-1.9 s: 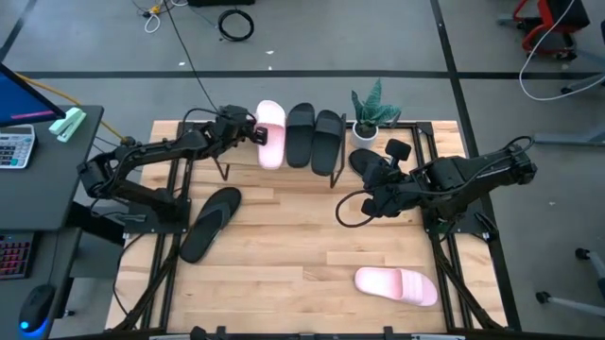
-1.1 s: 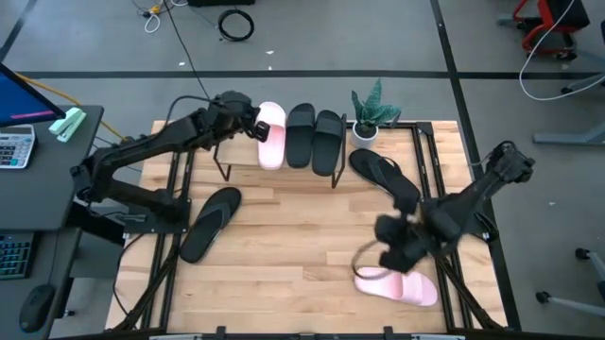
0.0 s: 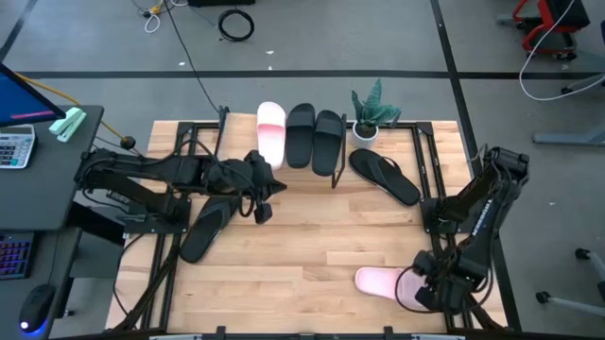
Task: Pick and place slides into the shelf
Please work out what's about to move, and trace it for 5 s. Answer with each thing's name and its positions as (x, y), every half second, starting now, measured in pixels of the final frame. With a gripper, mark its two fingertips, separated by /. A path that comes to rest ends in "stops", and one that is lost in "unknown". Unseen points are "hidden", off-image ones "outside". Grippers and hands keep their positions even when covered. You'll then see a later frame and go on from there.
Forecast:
pink slide sandal: (396, 285) (383, 287) (375, 288) (367, 290) (361, 291) (359, 291) (347, 299) (346, 300) (348, 290) (347, 271) (344, 255)
robot's left gripper: (287, 187)/(287, 188) (287, 187)/(287, 188) (292, 190)/(292, 191) (308, 257)/(307, 259) (344, 263)/(341, 274) (347, 265)/(344, 277) (347, 265)/(345, 277) (342, 282)/(339, 294) (344, 279)/(341, 290) (347, 267)/(345, 279) (344, 267)/(343, 277)
robot's right gripper: (432, 282)/(432, 282) (406, 281)/(406, 281) (345, 242)/(345, 242) (364, 259)/(364, 259) (386, 263)/(386, 263) (379, 271)/(379, 271) (346, 267)/(346, 267) (349, 267)/(349, 267) (353, 260)/(353, 260) (341, 227)/(341, 227) (342, 220)/(342, 219)

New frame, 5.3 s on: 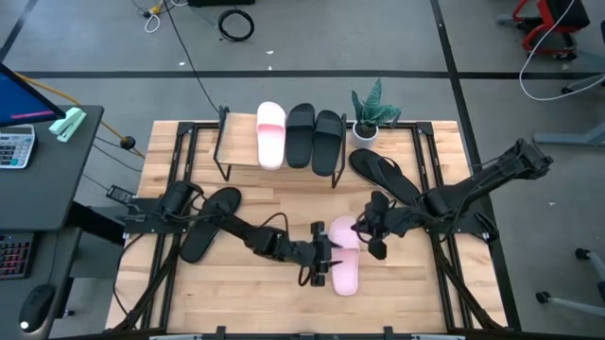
pink slide sandal: (344, 255) (343, 252) (341, 248) (340, 244) (340, 236) (341, 233) (336, 232) (310, 223) (276, 174) (248, 133) (240, 127)
robot's left gripper: (342, 248)/(342, 261) (340, 240)/(340, 255) (336, 237)/(337, 251) (335, 216)/(337, 228) (336, 212)/(339, 223) (342, 213)/(343, 219) (342, 220)/(342, 221) (300, 214)/(300, 215) (263, 169)/(264, 169) (232, 120)/(233, 120) (226, 114)/(227, 114)

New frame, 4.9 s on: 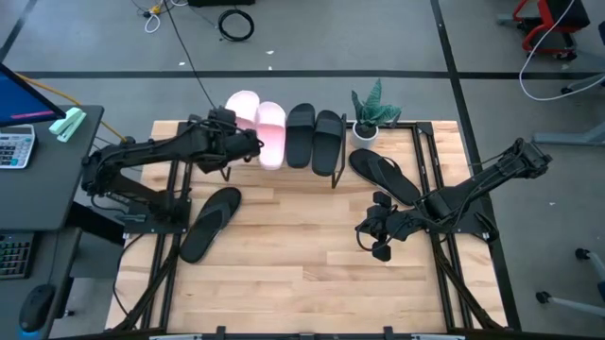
black slide sandal: (326, 143) (326, 143) (331, 142) (332, 142) (332, 142) (332, 142) (332, 137) (333, 133) stops
wooden shoe shelf with black frame: (280, 144) (280, 144) (285, 142) (285, 142) (285, 142) (285, 142) (287, 140) stops
robot's left gripper: (226, 114)/(227, 114) (228, 116)/(229, 116) (234, 127)/(236, 128) (227, 120)/(235, 125) (237, 122)/(244, 126) (264, 121)/(267, 123) (269, 133)/(271, 135) (270, 133)/(271, 134) (267, 182)/(268, 184) (232, 235)/(232, 236) (205, 239)/(207, 240)
robot's right gripper: (356, 230)/(356, 229) (356, 230)/(356, 229) (356, 230)/(356, 229) (357, 230)/(357, 229) (355, 221)/(356, 220) (339, 201)/(339, 201) (339, 177)/(339, 177) (343, 165)/(343, 165) (337, 199)/(337, 199) (349, 197)/(349, 197) (350, 194)/(350, 194)

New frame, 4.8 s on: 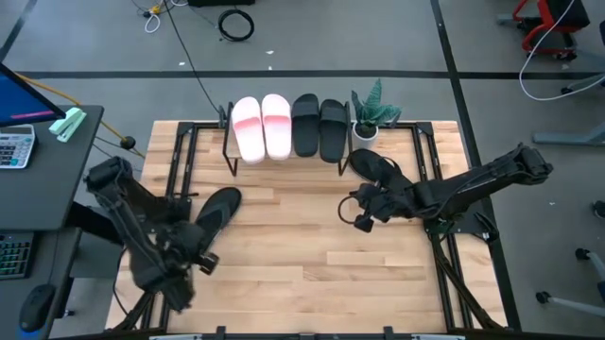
black flip-flop: (210, 224) (210, 224) (210, 224) (208, 222) (239, 211) (270, 199) (283, 194) (285, 190) stops
robot's left gripper: (203, 237)/(204, 238) (210, 231)/(215, 235) (210, 226)/(221, 234) (209, 222)/(218, 228) (224, 224)/(225, 224) (273, 212)/(273, 213) (284, 207)/(284, 207) (290, 185)/(295, 187) (308, 185)/(314, 190) (294, 217)/(294, 218) (279, 222)/(279, 222)

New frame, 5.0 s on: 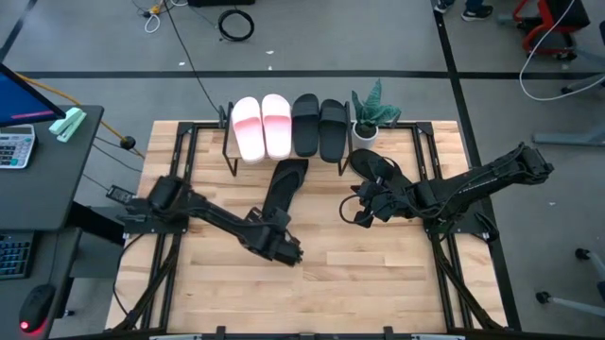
black flip-flop: (285, 188) (285, 188) (285, 188) (285, 187) (284, 187) (283, 187) (286, 187) (293, 186) (293, 177) (293, 168) (293, 166)
robot's left gripper: (279, 222)/(279, 222) (270, 212)/(270, 213) (281, 217)/(281, 217) (283, 209)/(283, 209) (294, 202)/(294, 202) (278, 202)/(278, 202) (267, 211)/(267, 211) (279, 214)/(279, 214) (283, 197)/(283, 197) (280, 185)/(280, 185) (289, 188)/(289, 188)

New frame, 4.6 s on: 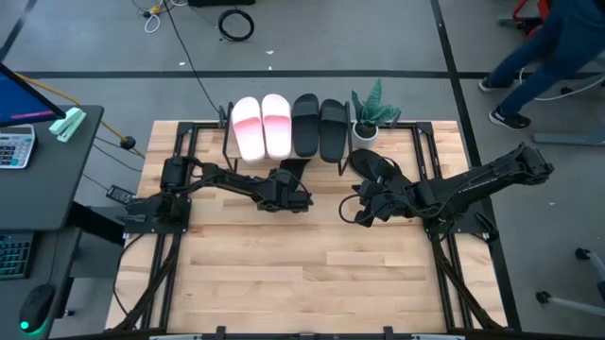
black flip-flop: (384, 177) (384, 177) (384, 177) (384, 177) (384, 177) (384, 177) (384, 176) (385, 176) (386, 189) (372, 215) (352, 223)
robot's left gripper: (280, 185)/(280, 185) (296, 189)/(296, 189) (313, 184)/(313, 185) (297, 165)/(299, 167) stops
robot's right gripper: (352, 187)/(353, 186) (369, 191)/(369, 191) (385, 203)/(388, 198) (386, 193)/(390, 186) (386, 184)/(391, 179) (384, 179)/(390, 175) (377, 182)/(383, 179) (384, 180)/(385, 179) (390, 193)/(390, 193) (365, 224)/(365, 224) (343, 223)/(343, 223)

